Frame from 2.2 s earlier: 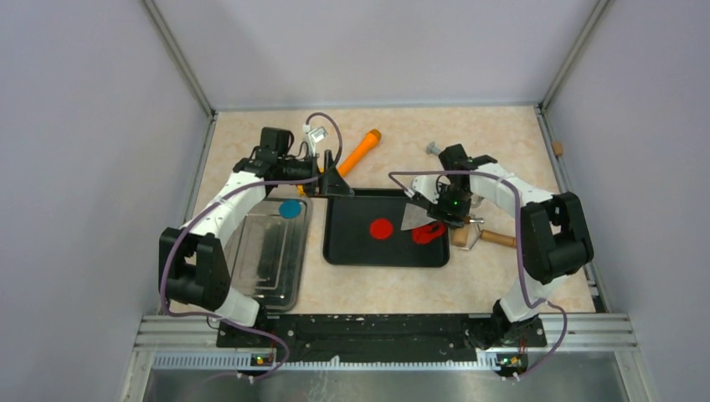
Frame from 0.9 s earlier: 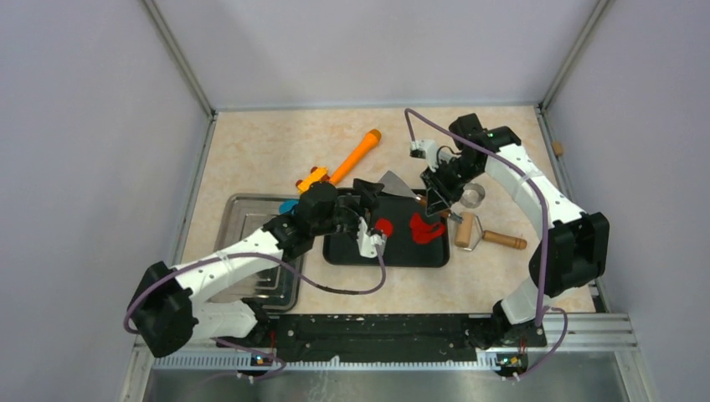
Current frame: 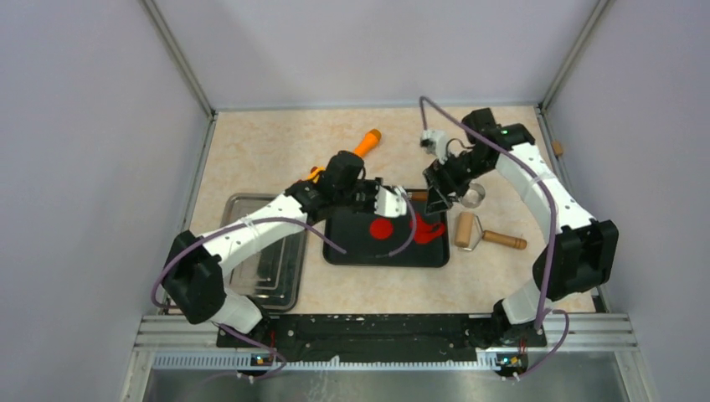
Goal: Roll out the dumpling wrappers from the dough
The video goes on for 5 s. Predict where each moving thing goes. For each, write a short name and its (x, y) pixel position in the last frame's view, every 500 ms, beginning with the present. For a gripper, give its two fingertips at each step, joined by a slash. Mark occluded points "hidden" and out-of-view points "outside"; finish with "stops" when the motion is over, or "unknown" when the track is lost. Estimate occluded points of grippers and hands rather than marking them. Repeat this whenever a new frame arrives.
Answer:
metal scraper with wooden handle: (410, 197) (403, 206) (396, 214) (396, 214) (397, 214) (406, 217) (421, 221) stops
robot's left gripper: (384, 195)/(384, 195) (370, 205)/(370, 205) (374, 215)/(374, 215) (377, 215)/(377, 215) (377, 215)/(377, 215) (373, 216)/(377, 220) (320, 200)/(345, 212) (317, 224)/(339, 229) (320, 229)/(340, 232) (324, 231)/(342, 234) (326, 231)/(344, 234)
robot's right gripper: (426, 211)/(439, 196) (438, 163)/(445, 157) (421, 198)/(426, 193) (415, 208)/(418, 206) (416, 206)/(417, 205) (420, 208)/(421, 208) (435, 212)/(439, 214) (445, 207)/(449, 211) (442, 210)/(446, 214) stops

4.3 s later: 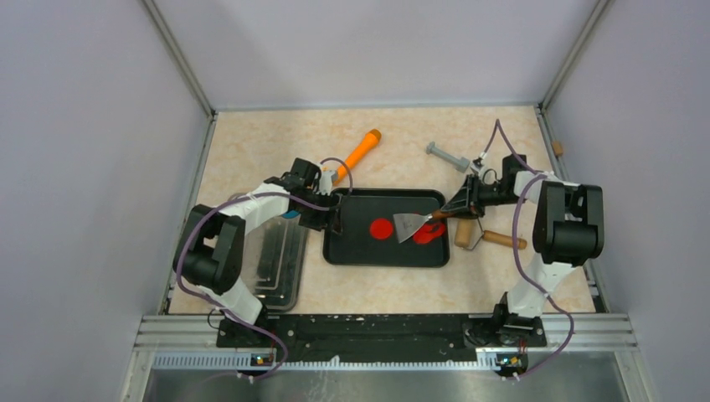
metal scraper with wooden handle: (428, 220) (426, 220) (424, 221) (421, 221) (417, 221) (414, 220) (413, 219) (414, 218) (415, 216) (399, 209) (368, 197)
flat red dough disc: (382, 229) (382, 229) (382, 229) (381, 229) (381, 229) (380, 229) (380, 228) (381, 227) (382, 225) (366, 218) (334, 206)
robot's left gripper: (323, 229)/(341, 232) (326, 230)/(343, 233) (327, 231)/(344, 233) (327, 231)/(345, 233) (328, 231)/(345, 233) (328, 231)/(346, 233) (328, 231)/(345, 233) (327, 231)/(345, 234) (331, 201)/(348, 210) (298, 191)/(315, 207) (238, 184)/(263, 198)
robot's right gripper: (442, 211)/(446, 215) (441, 214)/(444, 218) (439, 215)/(442, 218) (436, 214)/(439, 218) (432, 213)/(435, 217) (429, 213)/(431, 216) (424, 211)/(426, 215) (423, 212)/(424, 216) (432, 210)/(432, 214) (434, 190)/(435, 194) (399, 169)/(399, 174)

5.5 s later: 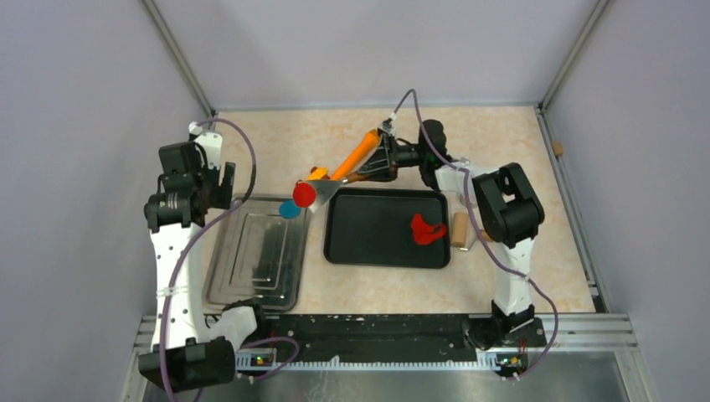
metal scraper with wooden handle: (338, 185) (303, 214) (307, 229) (304, 221) (294, 220) (291, 217) (291, 213) (309, 199) (351, 175) (422, 166) (494, 171)
flat red dough disc: (304, 194) (276, 231) (287, 245) (286, 241) (284, 240) stops
robot's left gripper: (186, 191)/(221, 195) (185, 199)/(221, 200) (195, 209)/(230, 209) (204, 214)/(238, 214) (209, 211)/(242, 210) (211, 208)/(244, 206) (211, 202)/(244, 199) (208, 196)/(241, 191) (215, 154)/(246, 152) (266, 155)/(291, 159) (276, 158)/(300, 163)
robot's right gripper: (357, 173)/(357, 178) (318, 201)/(321, 204) (320, 215)/(324, 216) (313, 209)/(318, 208) (296, 206)/(301, 201) (286, 206)/(290, 199) (282, 208)/(285, 200) (286, 208)/(289, 200) (335, 176)/(339, 169) (497, 154)/(502, 158) (525, 165)/(527, 171)

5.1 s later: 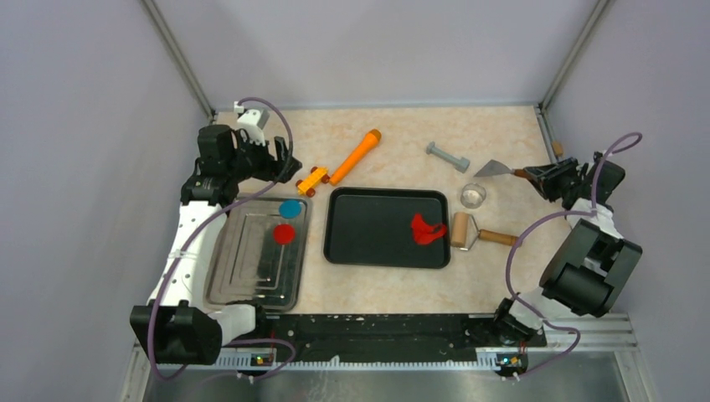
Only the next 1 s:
metal scraper with wooden handle: (508, 172) (505, 190) (505, 203)
robot's right gripper: (527, 170)/(529, 176) (518, 184)/(527, 205) (536, 201)/(558, 223)

